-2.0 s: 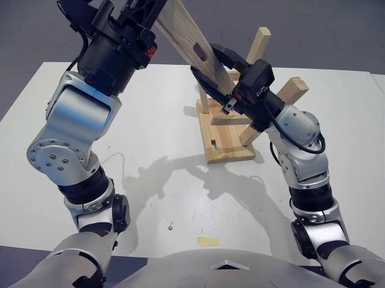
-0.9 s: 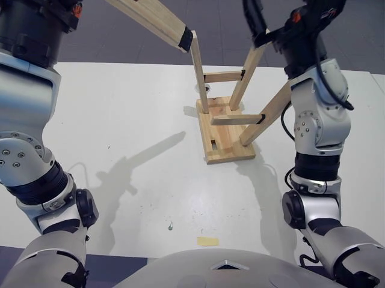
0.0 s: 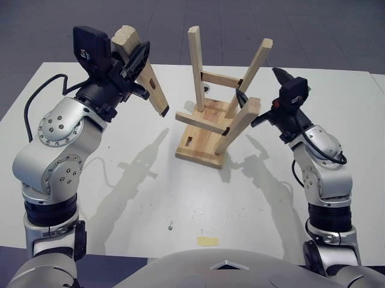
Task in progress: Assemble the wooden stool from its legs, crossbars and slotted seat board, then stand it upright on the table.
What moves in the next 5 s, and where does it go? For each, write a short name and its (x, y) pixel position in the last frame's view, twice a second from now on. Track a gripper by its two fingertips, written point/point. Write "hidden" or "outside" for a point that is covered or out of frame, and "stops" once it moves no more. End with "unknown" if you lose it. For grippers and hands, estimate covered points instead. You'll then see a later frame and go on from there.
wooden stool leg: (144, 74) (137, 77) (142, 84) (156, 99) (156, 108) (158, 108) (160, 110) (160, 111) (161, 110) (166, 109) (175, 110)
wooden stool frame with slotted seat: (217, 110) (215, 110) (215, 110) (214, 112) (214, 112) (214, 112) (213, 113) (210, 112) (209, 111) (215, 113) (224, 117)
left gripper: (149, 41)/(127, 44) (138, 43)/(117, 47) (138, 50)/(119, 53) (150, 67)/(132, 69) (151, 77)/(134, 79) (155, 77)/(137, 78) (160, 81)/(142, 81) (161, 84)/(144, 84) (162, 84)/(145, 83) (170, 84)/(153, 82) (181, 85)/(164, 83)
right gripper: (237, 89)/(273, 68) (268, 55)/(290, 35) (239, 114)/(253, 86) (226, 126)/(239, 106) (224, 122)/(238, 106) (224, 124)/(238, 107) (223, 125)/(237, 109) (218, 129)/(232, 110) (227, 112)/(235, 92) (218, 101)/(224, 81) (190, 105)/(199, 84)

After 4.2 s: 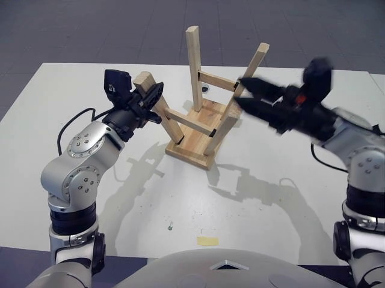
wooden stool leg: (161, 109) (170, 110) (175, 111) (172, 114) (174, 115) (170, 110) (171, 111) (173, 113) (170, 113) (164, 110) (159, 108)
wooden stool frame with slotted seat: (209, 111) (219, 115) (225, 118) (221, 118) (221, 118) (217, 113) (218, 114) (218, 113) (215, 113) (212, 113) (208, 113)
left gripper: (163, 83)/(146, 82) (174, 84)/(157, 83) (182, 87)/(165, 84) (176, 90)/(160, 88) (179, 95)/(163, 93) (178, 94)/(159, 90) (182, 62)/(151, 52) (179, 47)/(142, 39) (161, 55)/(124, 50) (135, 70)/(98, 66) (109, 85)/(72, 83)
right gripper: (235, 99)/(239, 80) (207, 103)/(214, 82) (182, 109)/(193, 86) (180, 117)/(193, 94) (206, 83)/(221, 72) (250, 1)/(263, 2) (246, 7)/(259, 10) (257, 28)/(268, 32) (256, 58)/(266, 58) (239, 89)/(251, 82) (223, 119)/(236, 105)

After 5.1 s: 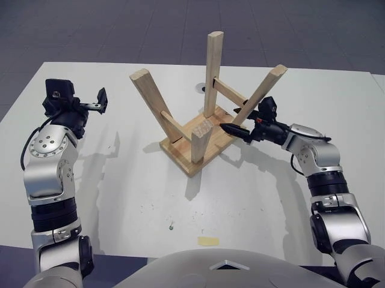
wooden stool leg: (158, 107) (153, 128) (150, 145) (152, 145) (148, 138) (138, 120) (130, 106) (137, 108) (167, 104) (156, 108) (152, 104)
wooden stool frame with slotted seat: (207, 113) (200, 119) (194, 123) (195, 123) (192, 123) (181, 124) (173, 124) (183, 124) (206, 128) (195, 130) (190, 127)
left gripper: (103, 88)/(67, 86) (120, 133)/(91, 119) (140, 168)/(119, 147) (171, 165)/(158, 147) (177, 151)/(171, 142) (166, 130)/(159, 128) (160, 116)/(153, 118) (181, 130)/(170, 127) (202, 133)/(188, 125) (184, 120)/(175, 123) (159, 111)/(154, 121)
right gripper: (220, 125)/(233, 110) (226, 147)/(237, 128) (230, 163)/(239, 142) (224, 157)/(234, 144) (225, 152)/(233, 144) (233, 137)/(237, 136) (238, 126)/(241, 130) (236, 129)/(242, 130) (240, 148)/(253, 135) (238, 157)/(249, 145) (236, 157)/(244, 147)

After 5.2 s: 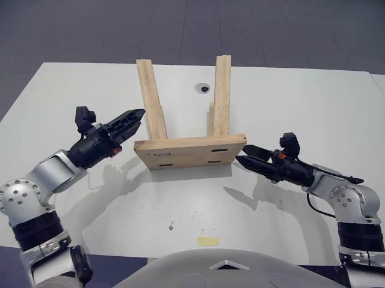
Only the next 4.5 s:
wooden stool leg: (152, 101) (152, 101) (153, 100) (157, 94) (174, 72) (184, 59) (191, 55) (212, 50) (236, 58) (234, 58)
wooden stool frame with slotted seat: (189, 125) (189, 125) (189, 124) (193, 119) (212, 99) (213, 74) (216, 66) (230, 61) (246, 67) (244, 67)
left gripper: (145, 110)/(141, 121) (135, 143)/(116, 124) (148, 156)/(135, 140) (160, 159)/(151, 147) (164, 123)/(156, 118) (154, 58)/(152, 65) (145, 49)/(147, 59) (150, 47)/(144, 49) (161, 44)/(153, 47) (84, 14)/(74, 19)
right gripper: (236, 157)/(242, 147) (240, 157)/(246, 145) (230, 157)/(240, 146) (228, 147)/(240, 140) (257, 100)/(261, 108) (260, 62)/(261, 77) (265, 49)/(264, 66) (271, 45)/(269, 64) (279, 48)/(271, 70) (286, 72)/(273, 89)

